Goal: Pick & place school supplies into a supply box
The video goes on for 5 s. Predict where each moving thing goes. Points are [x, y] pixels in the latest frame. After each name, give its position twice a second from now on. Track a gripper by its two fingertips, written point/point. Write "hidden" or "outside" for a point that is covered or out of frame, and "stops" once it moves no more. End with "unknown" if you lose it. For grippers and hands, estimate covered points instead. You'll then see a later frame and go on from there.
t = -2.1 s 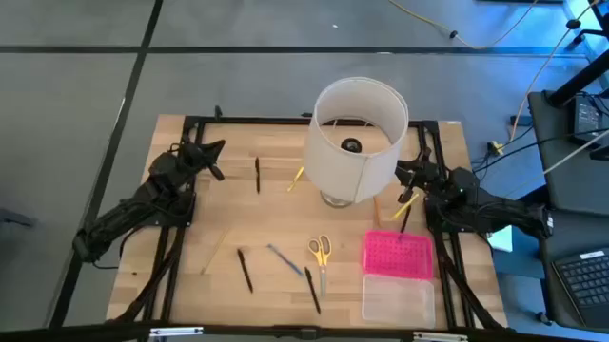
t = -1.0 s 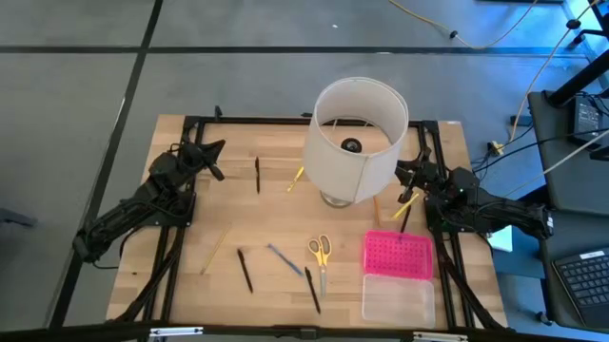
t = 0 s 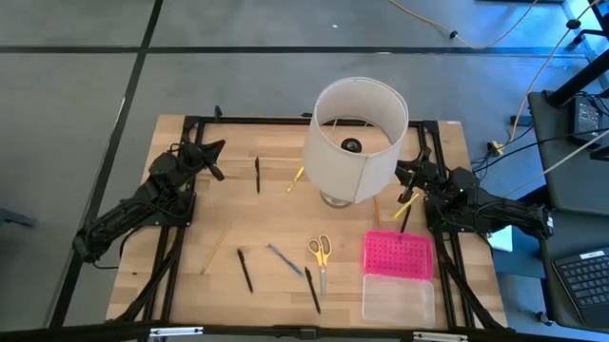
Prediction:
robot's right gripper: [388, 162]/[390, 160] [388, 162]/[390, 160] [388, 162]/[390, 160] [388, 162]/[390, 160] [388, 162]/[390, 160] [389, 173]/[389, 171] [400, 165]/[402, 164] [412, 183]/[414, 182] [407, 193]/[410, 192] [420, 196]/[423, 194] [417, 193]/[428, 186]

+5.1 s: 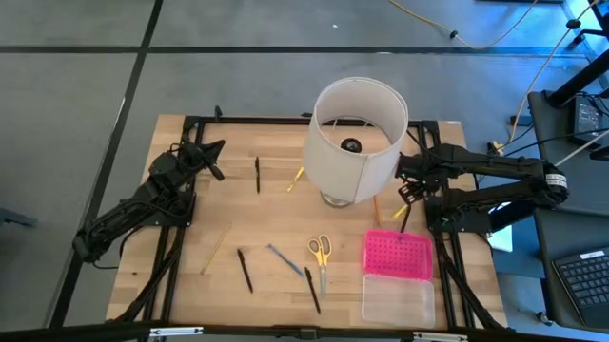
robot's right gripper: [416, 193]/[428, 186] [414, 197]/[425, 191] [413, 203]/[424, 200] [418, 199]/[429, 194] [428, 200]/[436, 192] [422, 201]/[427, 191] [419, 205]/[423, 196] [415, 205]/[423, 198] [399, 205]/[410, 202] [397, 209]/[409, 208] [395, 209]/[407, 209]

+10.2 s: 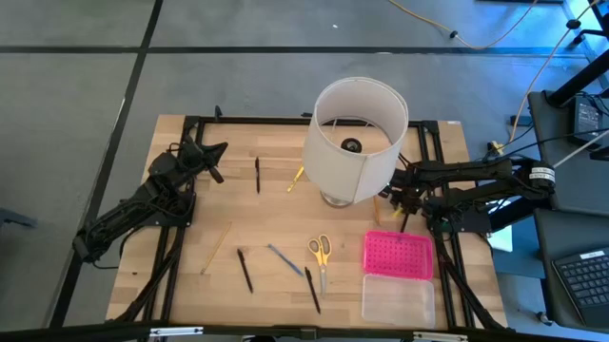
yellow pen: [404, 204] [402, 204] [404, 203] [403, 202] [399, 208] [395, 219] [392, 230] [394, 257] [397, 287] [401, 303] [402, 300]
robot's right gripper: [399, 209]/[404, 212] [401, 211]/[404, 212] [403, 209]/[406, 210] [399, 203]/[402, 205] [395, 203]/[398, 204] [390, 213]/[392, 213] [395, 235]/[396, 234] [404, 279]/[404, 277] [403, 311]/[403, 309] [408, 313]/[409, 311] [408, 309]/[411, 306]

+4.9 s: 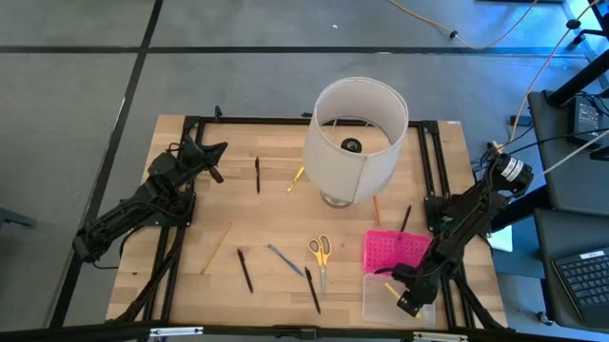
robot's right gripper: [409, 309]/[410, 307] [408, 312]/[410, 307] [394, 291]/[396, 288] [398, 240]/[402, 240] [405, 224]/[411, 226] [405, 221]/[411, 223] [405, 222]/[410, 224] [403, 220]/[409, 222] [405, 221]/[411, 223] [404, 223]/[410, 225] [403, 224]/[407, 226]

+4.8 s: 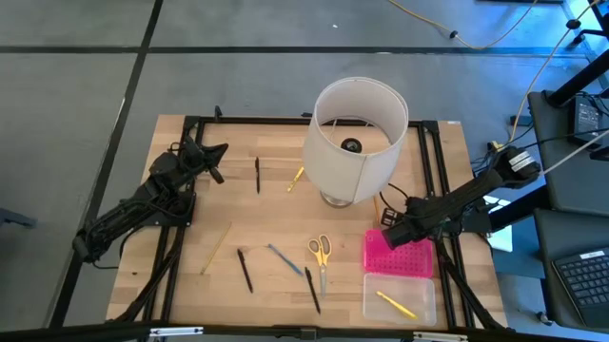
black pen: hidden hidden hidden hidden hidden hidden [390, 291] [394, 299] stops
robot's right gripper: [401, 225]/[407, 227] [405, 224]/[406, 224] [409, 220]/[410, 221] [401, 207]/[403, 207] [389, 217]/[391, 216] [389, 254]/[390, 253] [396, 298]/[396, 296] [397, 302]/[398, 300] [396, 304]/[397, 300] [395, 307]/[397, 301] [373, 269]/[376, 265]

